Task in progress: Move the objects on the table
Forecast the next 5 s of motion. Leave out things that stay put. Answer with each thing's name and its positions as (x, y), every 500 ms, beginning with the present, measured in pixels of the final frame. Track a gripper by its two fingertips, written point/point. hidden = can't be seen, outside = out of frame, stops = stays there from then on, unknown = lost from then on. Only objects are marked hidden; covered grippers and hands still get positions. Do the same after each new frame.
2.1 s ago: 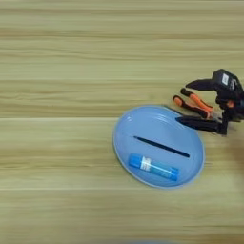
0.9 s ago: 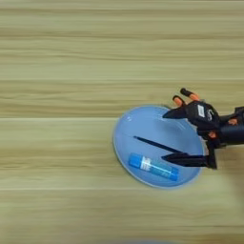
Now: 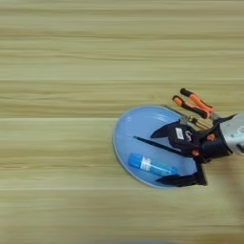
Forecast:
blue glue stick: (154, 167) (154, 166) (154, 162) (157, 143) (160, 124) (191, 99) (215, 86) (220, 95) (225, 105) (226, 108) (226, 108)
black robot gripper: (150, 137)/(156, 181) (148, 144)/(152, 177) (149, 151)/(152, 171) (153, 134)/(153, 152) (156, 118)/(155, 133) (189, 93)/(184, 105) (216, 82)/(207, 91) (221, 91)/(213, 100) (227, 100)/(218, 108) (228, 95)/(215, 106) (226, 80)/(207, 97)

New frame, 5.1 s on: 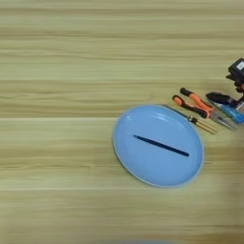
black tweezers: (162, 146) (162, 146) (162, 146) (162, 146) (162, 146) (162, 146) (162, 146) (162, 146) (162, 145) (162, 142) (165, 137)
black robot gripper: (226, 77)/(205, 95) (207, 59)/(189, 84) (191, 59)/(175, 90) (177, 73)/(164, 107) (170, 93)/(160, 126) (164, 112)/(156, 144) (163, 121)/(157, 154) (160, 125)/(155, 152) (157, 128)/(154, 147) (156, 130)/(155, 142) (159, 130)/(158, 137)

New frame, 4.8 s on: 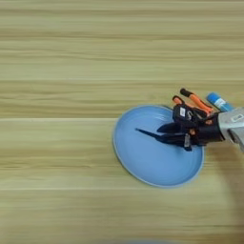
blue glue stick: (226, 108) (226, 108) (226, 108) (226, 108) (226, 108) (226, 108) (226, 108) (226, 108) (225, 110) (223, 111) (222, 111)
black tweezers: (163, 139) (169, 135) (174, 131) (180, 127) (191, 103) (211, 93) (228, 92) (242, 98) (242, 103) (242, 108) (242, 109)
blue plate: (159, 146) (161, 146) (164, 145) (167, 145) stops
black robot gripper: (157, 131)/(156, 139) (162, 129)/(161, 135) (168, 127)/(167, 131) (173, 124)/(173, 127) (185, 99)/(184, 102) (204, 89)/(202, 91) (222, 88)/(221, 91) (236, 93)/(235, 95) (240, 94)/(234, 102) (242, 95)/(233, 109) (228, 82)/(213, 102)

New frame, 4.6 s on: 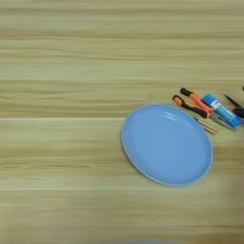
blue plate: (167, 145) (167, 145) (167, 145) (167, 145) (167, 145) (167, 145) (167, 145) (167, 145) (166, 144) (161, 141) (156, 140)
black robot gripper: (242, 95)/(233, 111) (224, 78)/(209, 100) (205, 65)/(187, 92) (190, 69)/(176, 98) (177, 86)/(167, 119) (167, 106)/(161, 140) (160, 115)/(154, 148) (153, 122)/(147, 153) (143, 119)/(138, 151) (139, 111)/(132, 142) (156, 79)/(141, 106)

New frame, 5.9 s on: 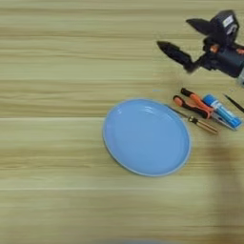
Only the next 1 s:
black robot gripper: (186, 21)/(157, 42) (215, 30)/(186, 41) (242, 39)/(216, 41)

